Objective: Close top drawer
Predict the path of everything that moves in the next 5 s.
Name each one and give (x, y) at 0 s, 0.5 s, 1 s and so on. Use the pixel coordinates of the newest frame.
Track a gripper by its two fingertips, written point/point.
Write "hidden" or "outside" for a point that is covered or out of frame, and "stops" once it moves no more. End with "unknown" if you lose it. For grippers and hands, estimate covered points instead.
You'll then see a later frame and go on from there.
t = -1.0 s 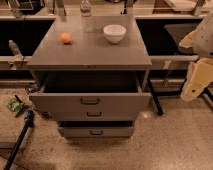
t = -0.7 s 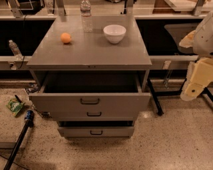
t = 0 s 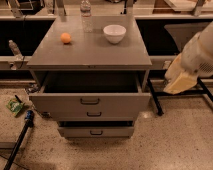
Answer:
grey top drawer: (90, 92) (90, 92) (90, 92) (90, 92) (90, 92) (90, 92) (90, 92) (90, 91) (91, 87) (91, 83) (91, 83)
robot gripper with yellow fingers: (166, 78)/(164, 90) (151, 94)/(151, 97) (136, 103)/(136, 106) (134, 100)/(134, 102) (133, 102)/(132, 104) (128, 104)/(127, 106) (124, 105)/(124, 107) (123, 103)/(122, 105) (123, 99)/(122, 101) (124, 95)/(123, 97) (125, 95)/(124, 97)

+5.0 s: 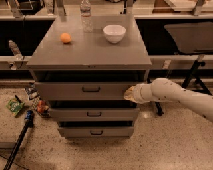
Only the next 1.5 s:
robot gripper with yellow fingers: (125, 95)/(124, 97) (128, 93)/(127, 95) (131, 90)/(130, 92) (133, 89)/(132, 91)

